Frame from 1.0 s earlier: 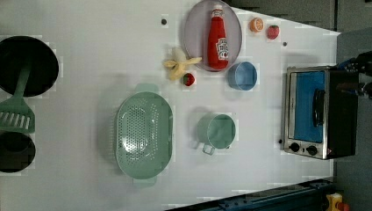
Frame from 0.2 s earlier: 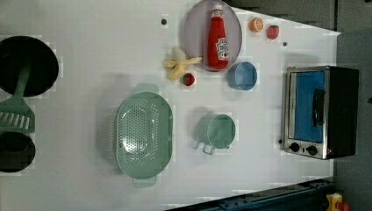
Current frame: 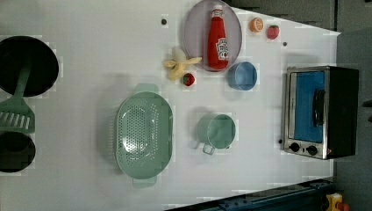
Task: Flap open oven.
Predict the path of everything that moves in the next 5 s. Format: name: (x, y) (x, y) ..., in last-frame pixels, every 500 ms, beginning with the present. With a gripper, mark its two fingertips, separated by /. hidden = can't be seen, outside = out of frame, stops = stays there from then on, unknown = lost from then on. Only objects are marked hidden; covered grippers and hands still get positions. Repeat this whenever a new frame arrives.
blue toaster oven door: (308, 107) (308, 107) (308, 107) (308, 107) (308, 107) (308, 107) (308, 107) (307, 107) (301, 107) (294, 107) (275, 106)
robot gripper: (362, 105)/(362, 104) (354, 116)/(354, 114) (349, 121)/(349, 119) (347, 116)/(347, 114) (338, 110)/(338, 108) (331, 111)/(331, 108) (325, 111)/(325, 109) (317, 111)/(317, 109) (303, 109)/(303, 107) (288, 107)/(288, 105) (260, 110)/(260, 108)

